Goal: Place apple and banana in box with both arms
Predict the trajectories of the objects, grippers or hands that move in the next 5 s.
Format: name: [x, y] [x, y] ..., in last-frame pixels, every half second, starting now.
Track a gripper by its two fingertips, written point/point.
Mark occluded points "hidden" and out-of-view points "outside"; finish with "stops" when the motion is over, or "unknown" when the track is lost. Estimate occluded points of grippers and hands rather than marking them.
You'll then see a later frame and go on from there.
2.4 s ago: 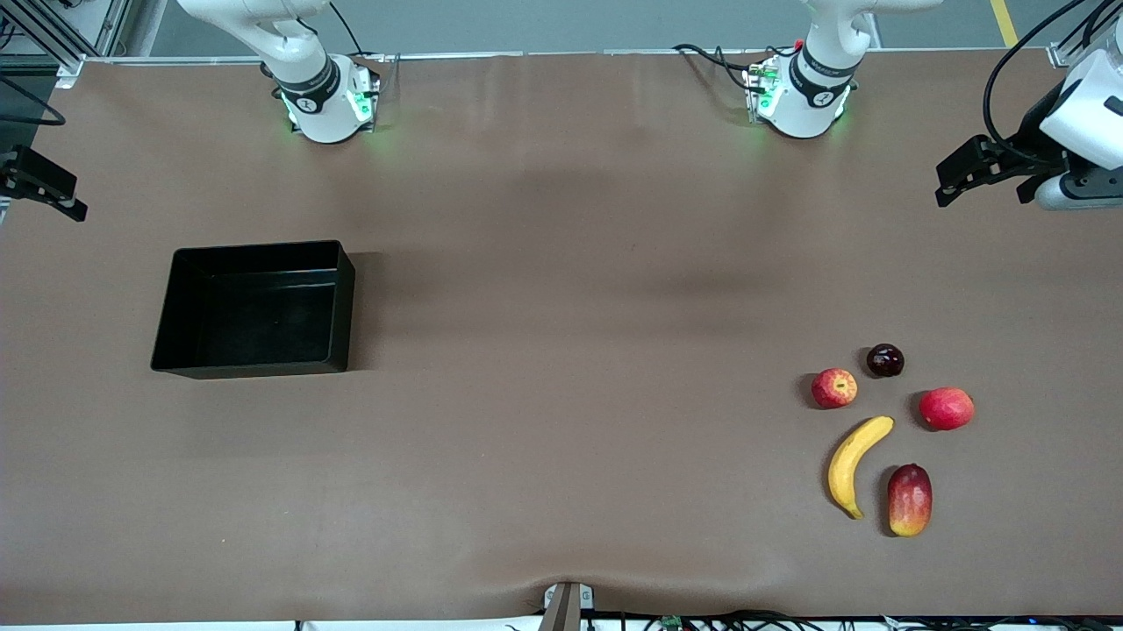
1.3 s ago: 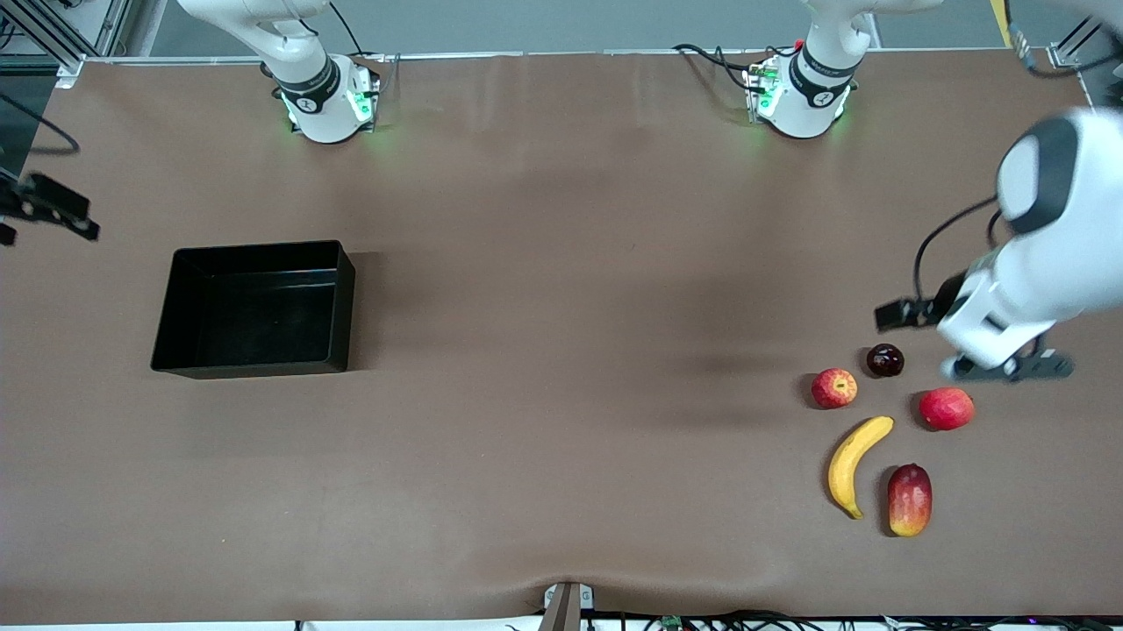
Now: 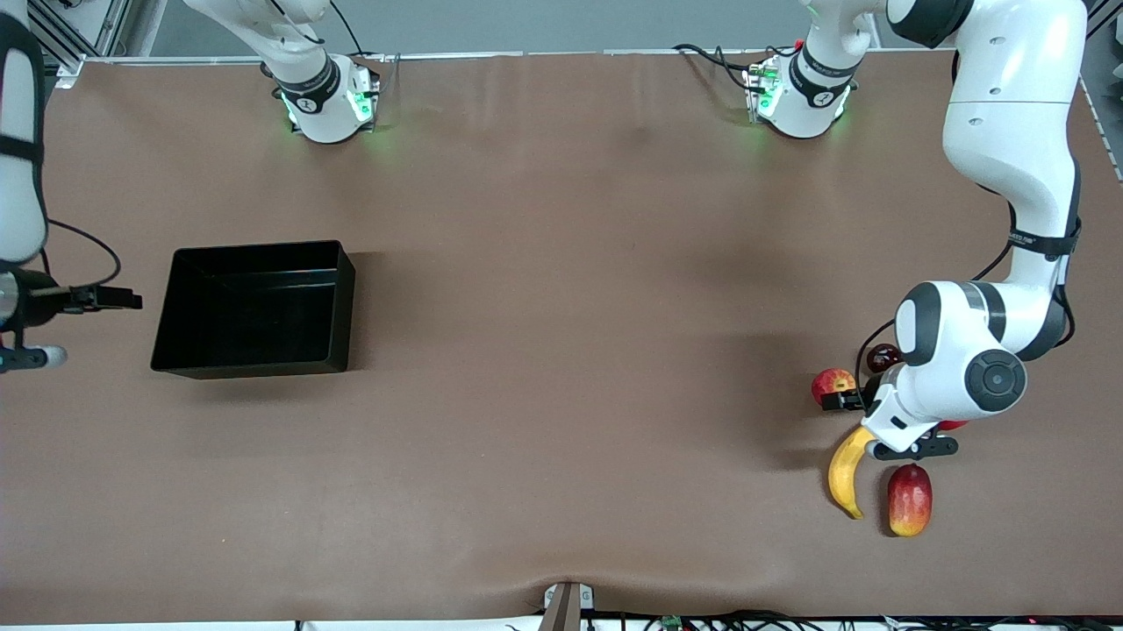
black box: [254, 308] [254, 308] [254, 308] [253, 303] [263, 298] [370, 310] [508, 316] [609, 321] [632, 326] stops
red-yellow apple: [833, 387] [837, 387] [841, 386] [865, 368] [937, 334] [973, 317] [938, 320] [862, 321] [773, 309] hidden hidden
robot's left gripper: [829, 403]/[877, 398] [820, 392]/[863, 388] [821, 394]/[853, 392] [847, 377]/[884, 375] [924, 341]/[962, 333] [962, 323]/[1000, 312] [954, 329]/[993, 319] [836, 333]/[875, 326] [752, 317]/[788, 311] [683, 314]/[717, 313] [662, 314]/[693, 315]
robot's right gripper: [86, 305]/[140, 301] [123, 321]/[171, 317] [168, 308]/[196, 305] [187, 307]/[189, 307] [187, 305]/[188, 305] [288, 303]/[290, 303] [425, 303]/[427, 303] [542, 297]/[544, 297] [545, 305]/[565, 308] [451, 322]/[500, 333] [317, 328]/[365, 347]

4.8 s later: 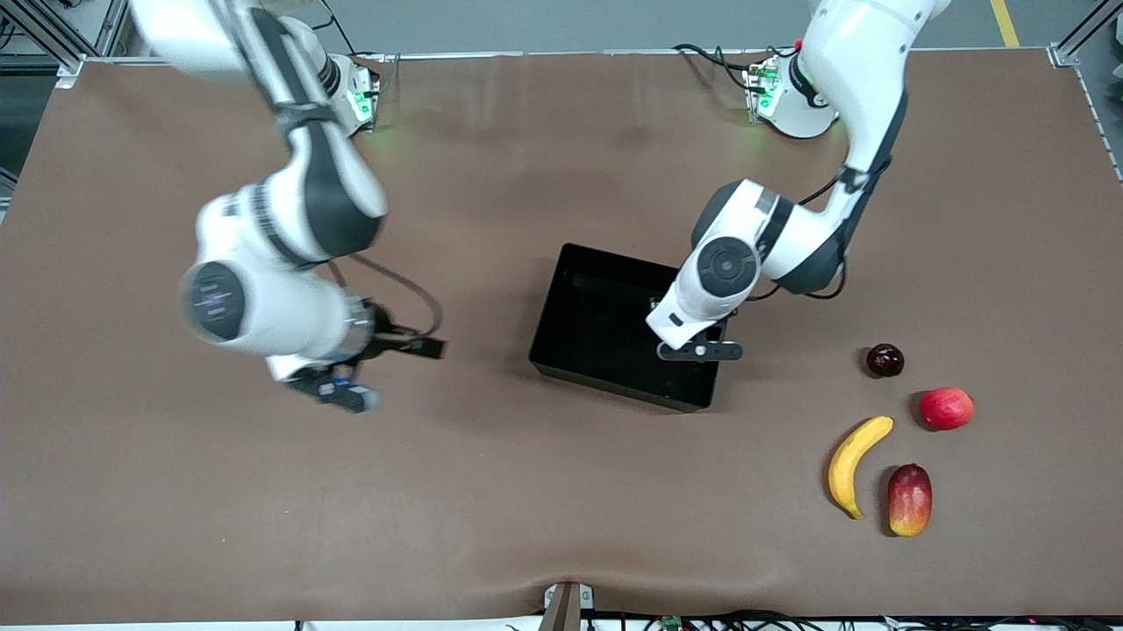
yellow banana: [853, 463] [853, 463] [853, 463] [853, 463] [853, 463] [853, 463] [853, 463] [847, 459] [823, 438] [740, 387] [656, 344]
robot's left gripper: [666, 315]/[699, 315] [659, 313]/[691, 314] [649, 318]/[694, 319] [697, 343]/[751, 341] [800, 387]/[853, 399] [824, 425]/[871, 448] [830, 434]/[872, 462] [837, 450]/[852, 461] [826, 421]/[842, 435] [723, 363]/[740, 373] [638, 321]/[656, 328]
robot's right gripper: [387, 332]/[436, 348] [210, 314]/[262, 327] [59, 221]/[130, 224] [43, 204]/[109, 204] [19, 196]/[93, 195] stops

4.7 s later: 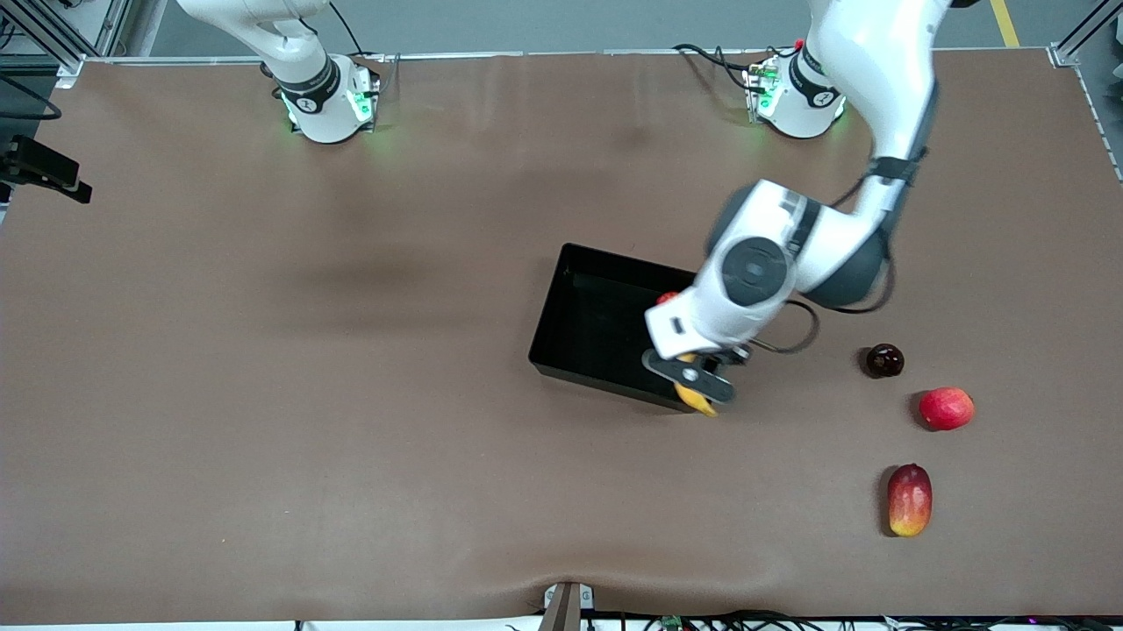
yellow banana: [695, 366] [630, 330] [616, 332] [603, 334] stops
robot's left gripper: [680, 344]/[698, 353] [613, 312]/[631, 318] [578, 308]/[595, 313] [578, 321]/[594, 327] [582, 327]/[597, 332] [567, 325]/[611, 337] [645, 335]/[702, 339] [808, 340]/[874, 328] [886, 277]/[961, 269] [923, 227]/[998, 217] [916, 221]/[990, 212]

